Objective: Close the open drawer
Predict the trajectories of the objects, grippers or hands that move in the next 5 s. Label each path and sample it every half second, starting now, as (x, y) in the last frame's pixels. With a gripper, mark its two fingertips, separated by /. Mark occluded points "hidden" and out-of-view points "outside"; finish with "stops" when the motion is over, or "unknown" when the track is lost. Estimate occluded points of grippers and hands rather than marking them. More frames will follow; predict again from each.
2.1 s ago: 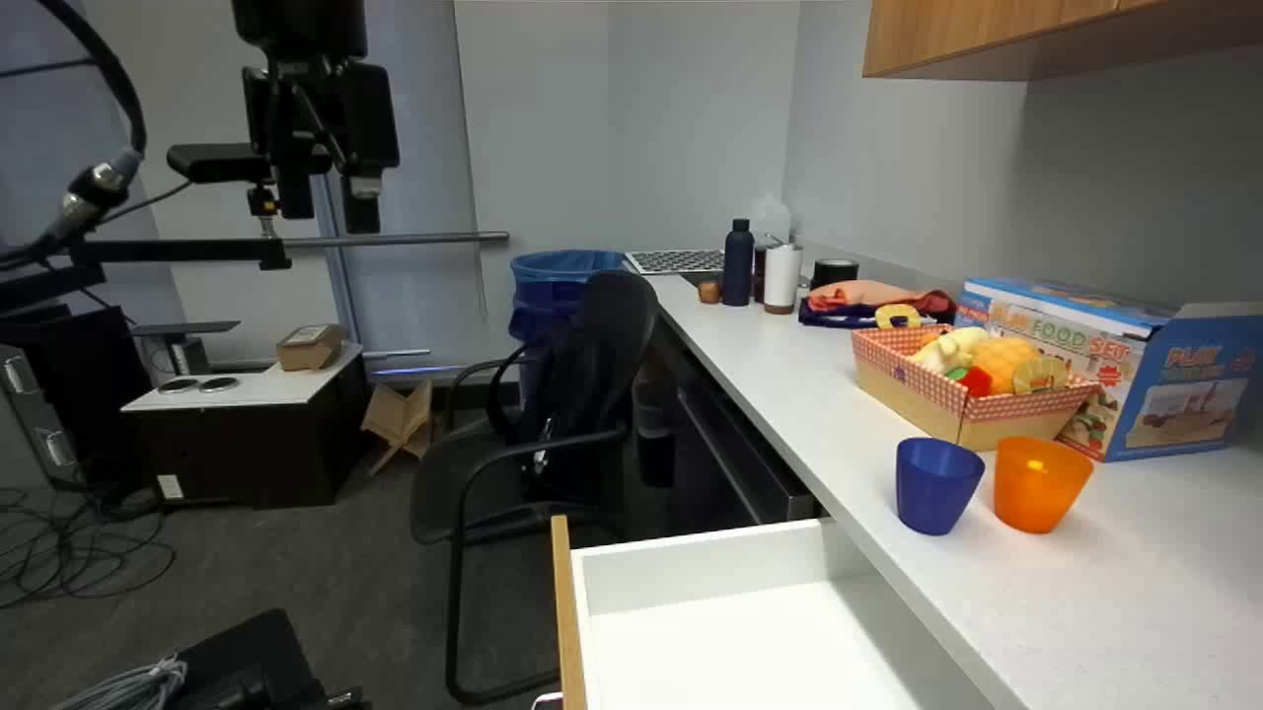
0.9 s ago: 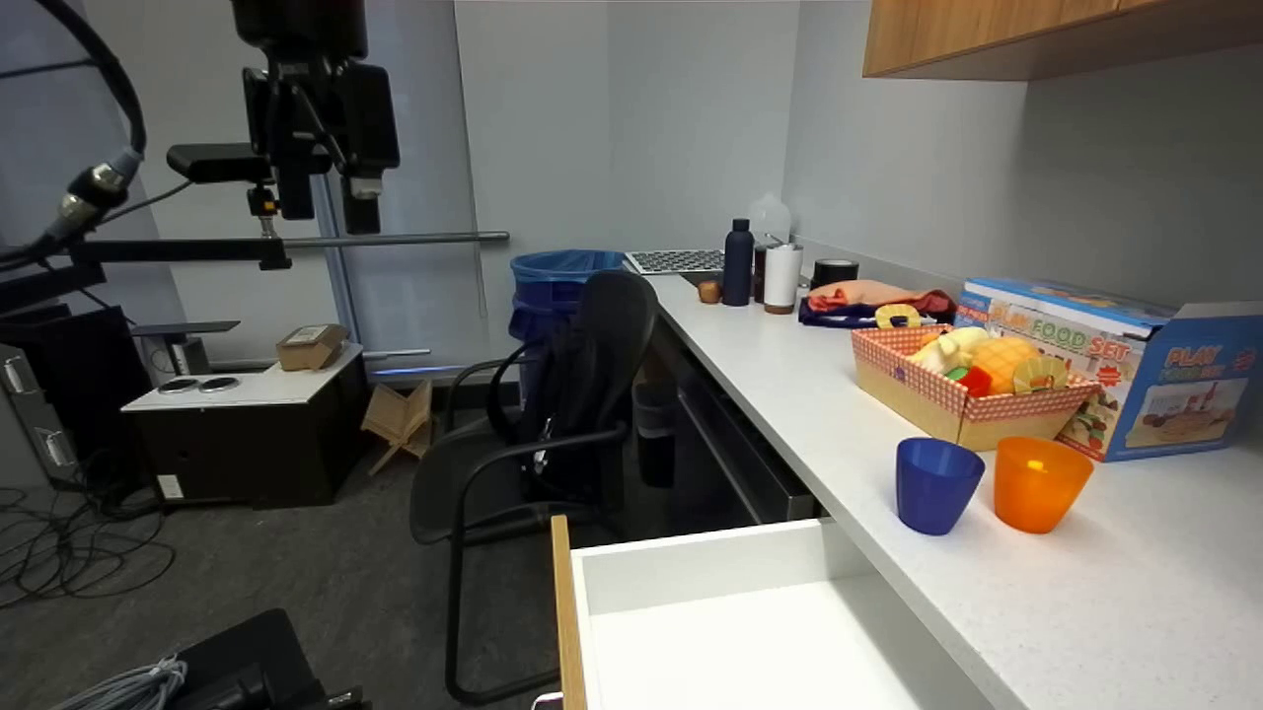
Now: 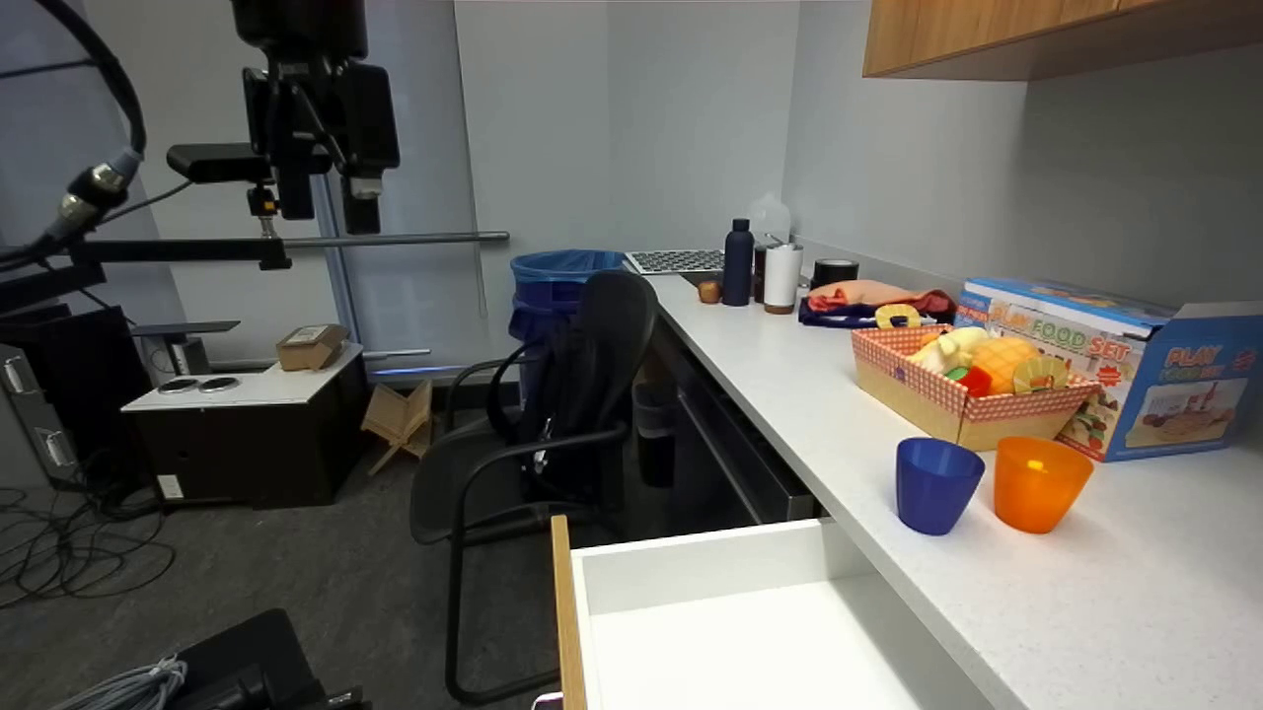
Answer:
black two-finger gripper: (298, 215)/(363, 231) (298, 215)/(363, 231) (298, 215)/(363, 231) (300, 217)/(365, 234) (326, 254)/(391, 276) (370, 293)/(430, 320) (408, 328)/(464, 359) (407, 329)/(464, 360) (372, 335)/(439, 372) (358, 343)/(434, 388) (363, 344)/(440, 391)

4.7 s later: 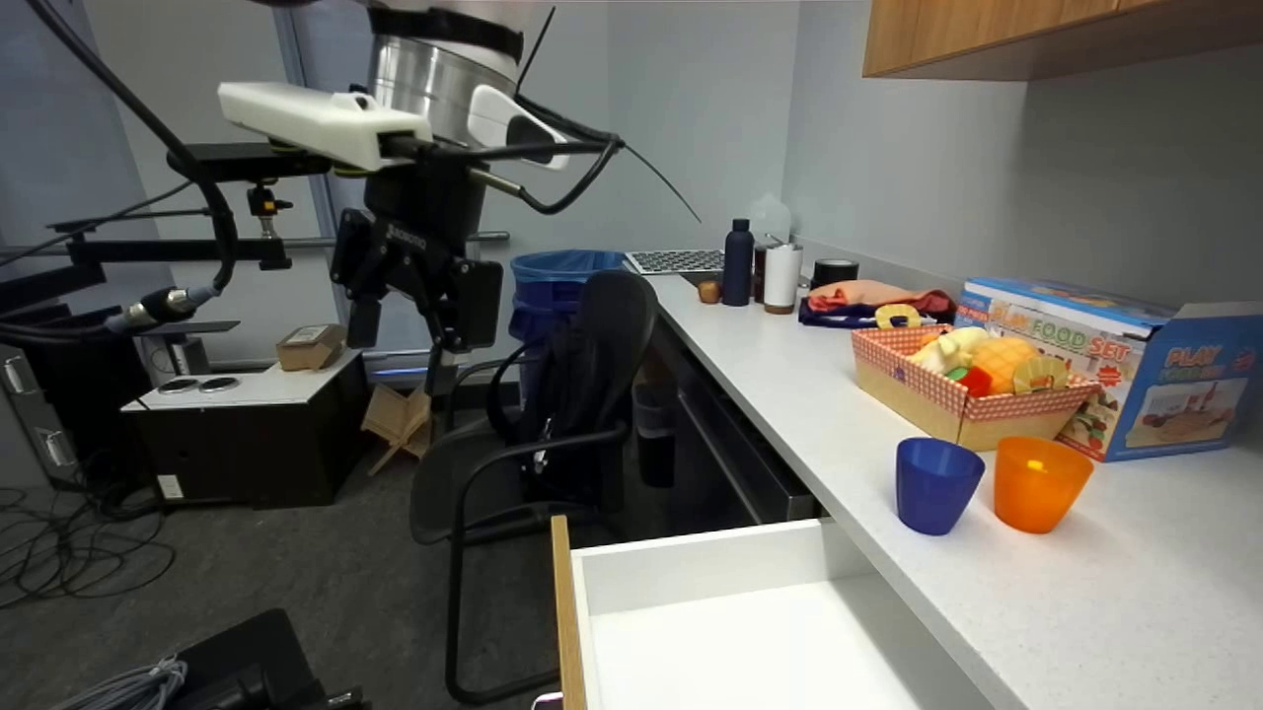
white drawer with wooden front: (758, 631) (758, 631) (758, 631) (758, 631) (758, 631) (759, 631) (772, 631) (798, 632) (842, 633) (852, 634) (860, 635)
black two-finger gripper: (361, 345)/(438, 392) (363, 343)/(441, 390) (377, 351)/(458, 396) (441, 429)/(531, 465) (451, 517)/(538, 551) (458, 579)/(535, 626) (485, 600)/(562, 643) (540, 608)/(617, 645) (635, 596)/(710, 621) (635, 599)/(695, 630) (628, 604)/(673, 643)

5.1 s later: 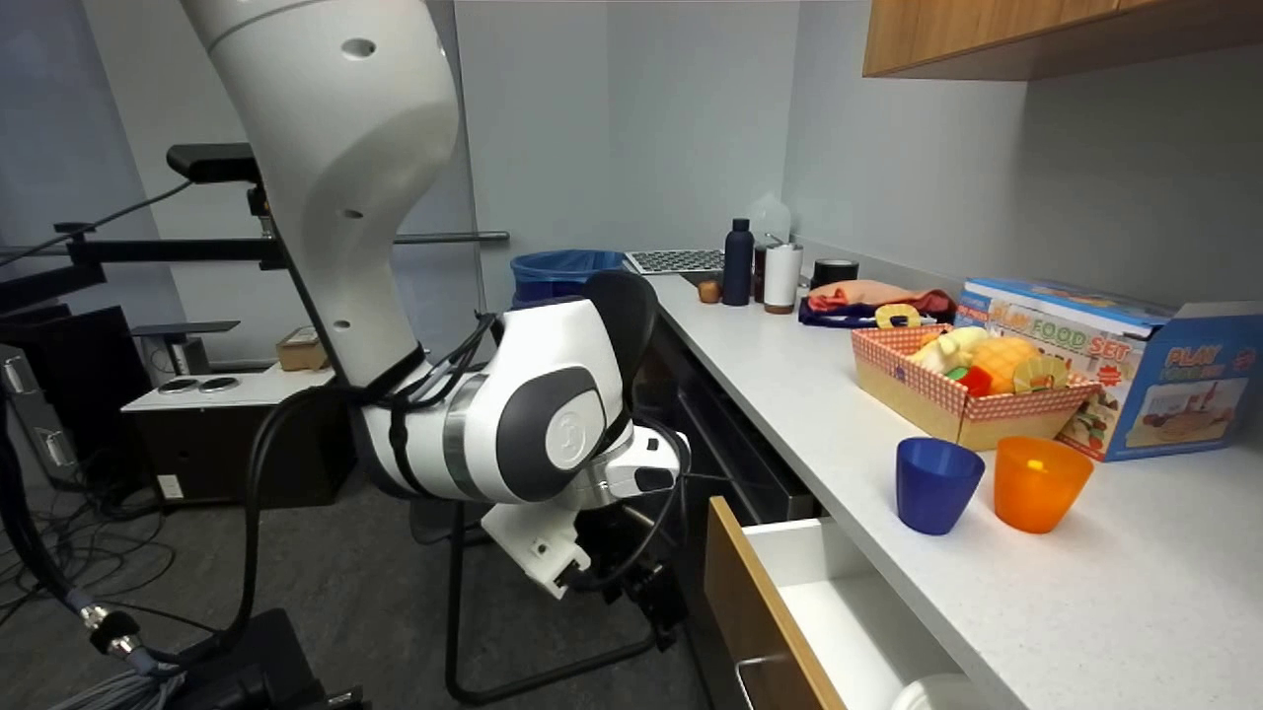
white drawer with wooden front: (860, 635) (860, 635) (860, 635) (860, 635) (881, 638) (906, 641) (931, 645) stops
black two-finger gripper: (620, 607)/(665, 647) (611, 607)/(657, 647) (632, 606)/(677, 644) (685, 596)/(731, 632) (733, 589)/(780, 624) (778, 583)/(827, 618) (823, 578)/(874, 611) (814, 569)/(863, 604) (791, 527)/(838, 558) (787, 495)/(834, 523) (785, 495)/(833, 523)

